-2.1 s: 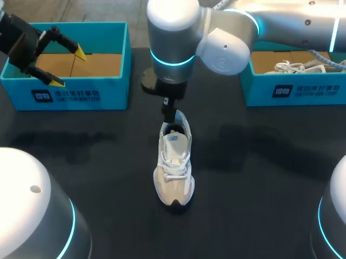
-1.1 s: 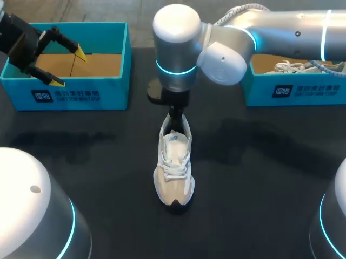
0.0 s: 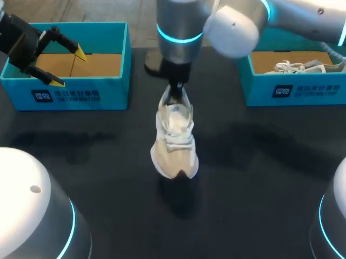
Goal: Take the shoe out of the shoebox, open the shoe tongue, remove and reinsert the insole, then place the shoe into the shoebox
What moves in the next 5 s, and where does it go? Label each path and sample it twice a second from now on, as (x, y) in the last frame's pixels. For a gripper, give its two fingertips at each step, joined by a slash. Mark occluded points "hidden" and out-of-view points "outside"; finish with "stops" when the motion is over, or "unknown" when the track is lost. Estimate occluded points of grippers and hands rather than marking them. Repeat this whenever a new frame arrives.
beige and white sneaker: (175, 135) (176, 118) (176, 113) (175, 113) (196, 99) (231, 76) (256, 59) (274, 47) (278, 43) (281, 41) (300, 36)
robot's right gripper: (176, 96)/(177, 93) (177, 73)/(177, 69) (174, 69)/(174, 65) (174, 69)/(174, 66) (192, 60)/(193, 56) (231, 35)/(231, 31) (252, 20)/(252, 17) (264, 12)/(263, 9) (266, 10)/(266, 7) (266, 10)/(266, 7) (290, 2)/outside

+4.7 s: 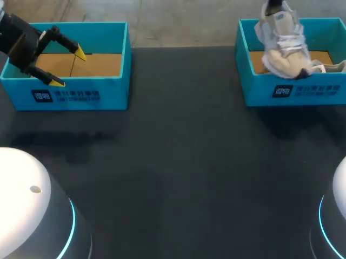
beige and white sneaker: (283, 39) (311, 34) (329, 34) (320, 29) (311, 25) (302, 21) (302, 16) (302, 11) (304, 13) (304, 23) (302, 32)
robot's right gripper: (273, 7)/(273, 4) (301, 1)/outside (325, 4)/(325, 1) (334, 3)/(335, 0) (341, 8)/(344, 6) (342, 6)/(345, 5) (342, 6)/(345, 5) (343, 4)/outside outside (345, 16)/outside (343, 26)/outside

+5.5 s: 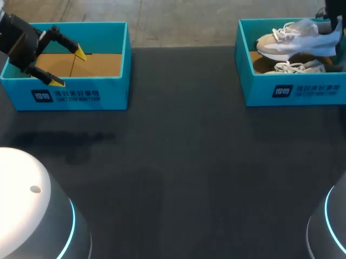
beige and white sneaker: (301, 40) (299, 44) (297, 47) (296, 47) (295, 51) stops
robot's left gripper: (85, 60)/(65, 83) (85, 60)/(65, 83) (85, 60)/(65, 83) (85, 60)/(65, 83) (85, 60)/(65, 83) (85, 60)/(65, 83) (84, 58)/(65, 82) (89, 44)/(72, 72) (93, 29)/(84, 56) (89, 25)/(93, 47) (81, 32)/(97, 46)
robot's right gripper: (341, 35)/(344, 34) (338, 39)/(342, 38) (336, 43)/(339, 42) (335, 44)/(339, 43) (333, 48)/(336, 47) (332, 50)/(336, 49) (321, 49)/(344, 45) (319, 44)/(345, 40) (320, 42)/outside (325, 38)/outside (326, 40)/outside

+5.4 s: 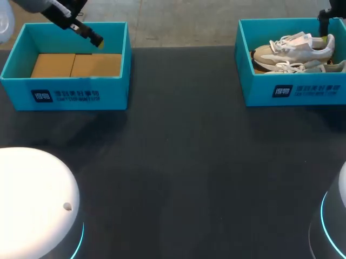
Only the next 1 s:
robot's left gripper: (81, 32)/(101, 45) (72, 40)/(98, 42) (78, 53)/(106, 46)
robot's right gripper: (327, 41)/outside (327, 49)/outside (330, 48)/outside

